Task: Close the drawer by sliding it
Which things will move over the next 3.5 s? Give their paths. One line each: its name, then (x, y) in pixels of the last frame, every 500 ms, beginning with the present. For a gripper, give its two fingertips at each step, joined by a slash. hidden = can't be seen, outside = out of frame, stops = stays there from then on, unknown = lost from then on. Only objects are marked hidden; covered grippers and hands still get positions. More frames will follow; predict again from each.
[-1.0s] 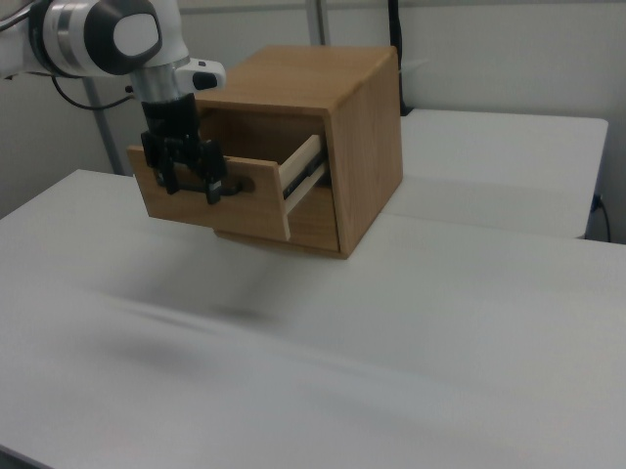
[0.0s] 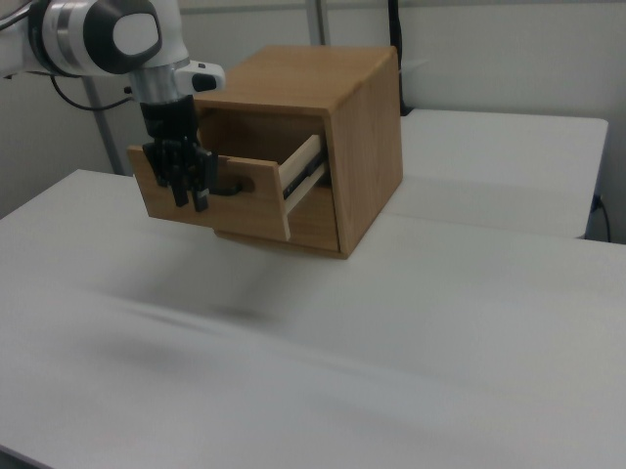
wooden drawer with black handle: (229, 182) (229, 182) (234, 177) (247, 165) (258, 155) (263, 150) (269, 145) (270, 144)
gripper: (206, 209)/(185, 204) (178, 219)/(177, 219) (190, 214)/(190, 213) (216, 201)/(215, 201) (244, 177)/(244, 177) (256, 169)/(256, 169) (248, 188)/(247, 188) (225, 199)/(207, 195)

